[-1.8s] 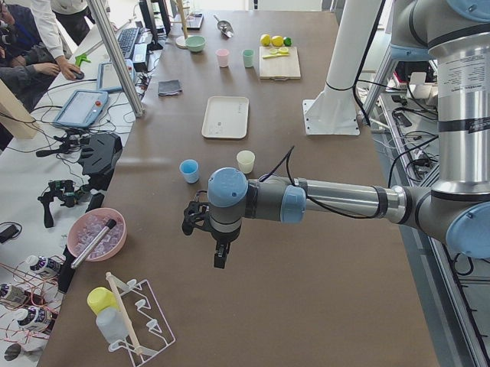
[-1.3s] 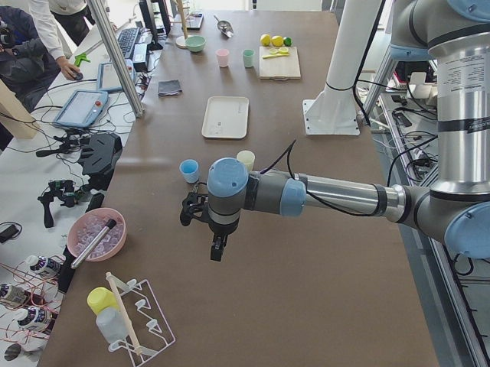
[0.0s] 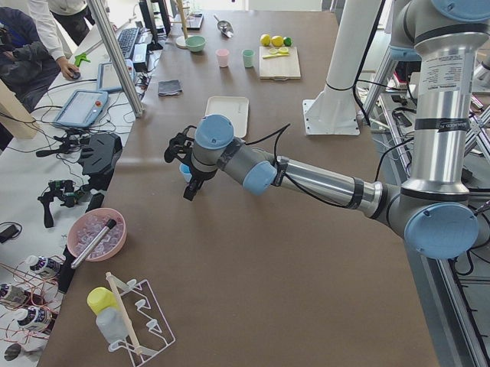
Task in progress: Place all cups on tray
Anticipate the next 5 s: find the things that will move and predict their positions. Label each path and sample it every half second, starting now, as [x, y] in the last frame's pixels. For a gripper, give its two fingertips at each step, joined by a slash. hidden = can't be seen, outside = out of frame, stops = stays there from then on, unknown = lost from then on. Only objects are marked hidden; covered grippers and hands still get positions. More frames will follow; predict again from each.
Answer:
cream cup: hidden hidden hidden hidden [245, 160] [241, 143] [237, 126] [236, 121] [236, 122] hidden hidden
robot's left gripper: [191, 196]/[204, 173] [215, 182]/[222, 161] [234, 177]/[238, 159] [241, 175]/[243, 162] [244, 166]/[244, 165] [235, 140]/[235, 139] [230, 125]/[231, 124] [233, 125]/[234, 124] [221, 129]/[226, 116] [206, 161]/[216, 146] [203, 175]/[215, 159]
robot's right gripper: [233, 4]/outside [230, 16]/[232, 9] [230, 23]/[232, 16] [231, 23]/[233, 16] [231, 23]/[233, 16] [231, 23]/[233, 17] [231, 24]/[233, 17] [231, 25]/[233, 18] [228, 27]/[230, 20] [221, 36]/[223, 29] [222, 51]/[223, 45]

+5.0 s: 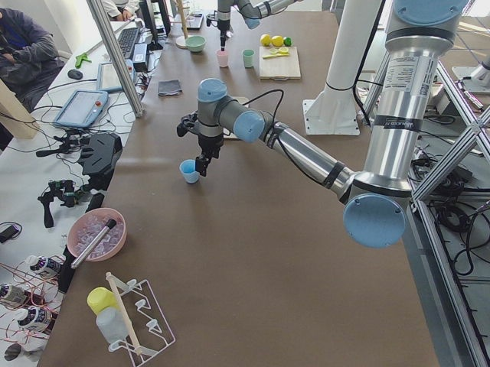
pink cup: [223, 58] [223, 58] [222, 62] [218, 75] [216, 88] [217, 97] stops
robot's left gripper: [203, 176]/[215, 159] [203, 176]/[215, 159] [203, 176]/[214, 160] [203, 177]/[214, 161] [203, 177]/[214, 160] [203, 177]/[214, 160] [193, 175]/[204, 159] [176, 174]/[185, 158] [180, 179]/[187, 163] [183, 185]/[189, 171] [186, 174]/[187, 173]
robot's right gripper: [222, 52]/[223, 45] [224, 56]/[225, 53] [220, 56]/[220, 56] [215, 71]/[216, 70] [219, 89]/[219, 89] [219, 94]/[221, 92] [212, 79]/[219, 71] [220, 47]/[224, 40] [229, 35]/[231, 28] [230, 32]/[232, 25] [230, 31]/[232, 24]

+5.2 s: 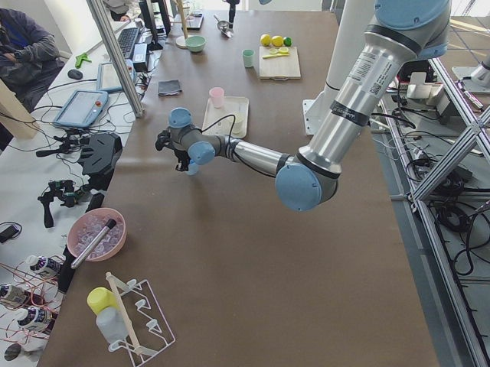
blue cup: [191, 164] [199, 149] [208, 134] [214, 122] [214, 122] [214, 122] [214, 122] [214, 122] hidden hidden hidden
green cup: [248, 58] [248, 58] [248, 58] [248, 58] [248, 58] [248, 58] [248, 58] [248, 58] [242, 65] [237, 75] [236, 93]
robot's left gripper: [186, 169]/[186, 169] [196, 141]/[197, 140] [212, 127]/[212, 126] [212, 128]/[213, 127] [202, 133]/[206, 119] [192, 153]/[201, 137] [191, 159]/[201, 143] stops
robot's right gripper: [231, 29]/[232, 22] [237, 22]/[237, 15] [242, 20]/[242, 13] [242, 20]/[242, 13] [241, 24]/[241, 17] [244, 43]/[245, 37] [248, 56]/[248, 49] [248, 60]/[248, 57] [242, 62]/[242, 62] [239, 78]/[239, 78] [238, 95]/[238, 95]

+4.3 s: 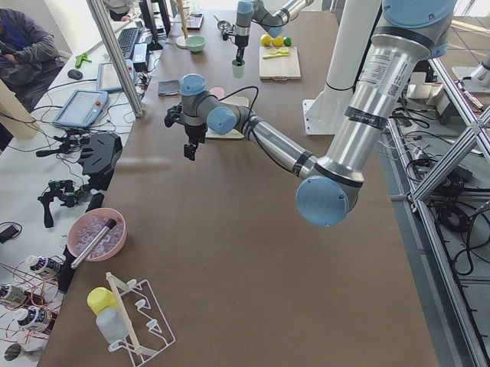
green cup: [238, 69] [236, 87] [235, 100] stops
robot's left gripper: [192, 160]/[202, 145] [193, 161]/[202, 145] [193, 161]/[202, 145] [193, 161]/[203, 145] [195, 176]/[206, 160] [196, 221]/[209, 200] [216, 259]/[228, 236] [223, 274]/[233, 248] [225, 275]/[234, 249] [228, 270]/[235, 243] [231, 265]/[234, 238]
robot's right gripper: [239, 71]/[239, 71] [239, 91]/[239, 90] [235, 98]/[236, 97] [226, 90]/[231, 83] [219, 48]/[222, 40] [236, 13]/[234, 6] [257, 7]/[257, 1] stops

